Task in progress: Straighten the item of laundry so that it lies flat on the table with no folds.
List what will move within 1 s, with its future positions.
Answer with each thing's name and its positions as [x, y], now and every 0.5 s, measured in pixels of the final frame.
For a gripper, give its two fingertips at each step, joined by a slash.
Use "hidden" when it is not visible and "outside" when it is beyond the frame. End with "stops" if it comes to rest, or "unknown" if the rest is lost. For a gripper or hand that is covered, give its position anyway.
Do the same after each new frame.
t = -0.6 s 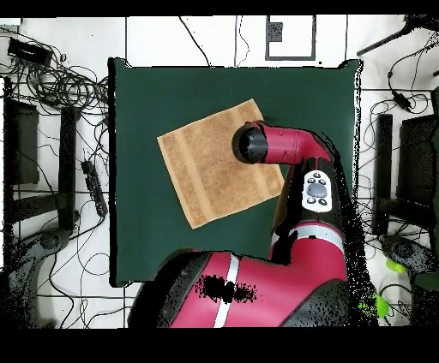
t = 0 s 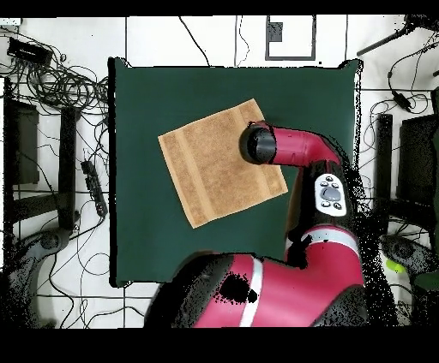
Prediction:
gripper: [268, 128]/[268, 128] [294, 134]/[294, 134] [299, 125]/[299, 125]

